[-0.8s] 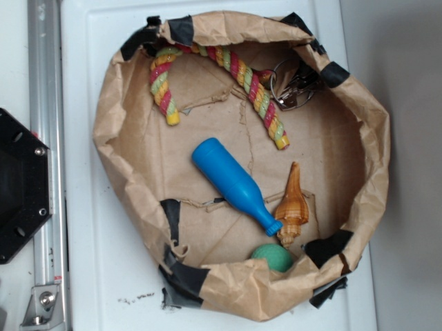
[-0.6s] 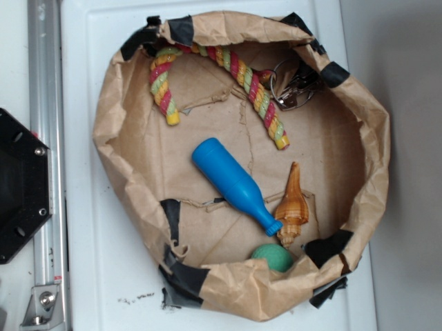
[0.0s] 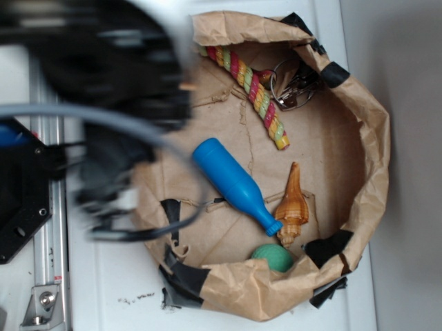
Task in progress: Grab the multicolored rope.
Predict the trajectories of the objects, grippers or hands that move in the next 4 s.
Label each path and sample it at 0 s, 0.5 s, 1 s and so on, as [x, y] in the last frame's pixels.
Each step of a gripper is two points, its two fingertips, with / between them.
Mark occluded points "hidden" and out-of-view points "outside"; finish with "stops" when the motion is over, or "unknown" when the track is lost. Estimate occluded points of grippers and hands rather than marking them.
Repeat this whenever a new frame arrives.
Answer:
multicolored rope: [220, 84] [220, 84] [220, 84] [220, 84] [220, 84] [220, 84] [220, 84] [220, 84] [221, 95]
green ball: [271, 263] [271, 263] [271, 263] [276, 262] [282, 262] stops
black robot gripper: [107, 193]/[173, 114] [185, 174]/[269, 115] [207, 182]/[277, 138] [222, 166]/[288, 135] [233, 135]/[301, 115] [218, 117]/[288, 100] [210, 110]/[284, 100] [218, 102]/[287, 94] [222, 92]/[255, 71]

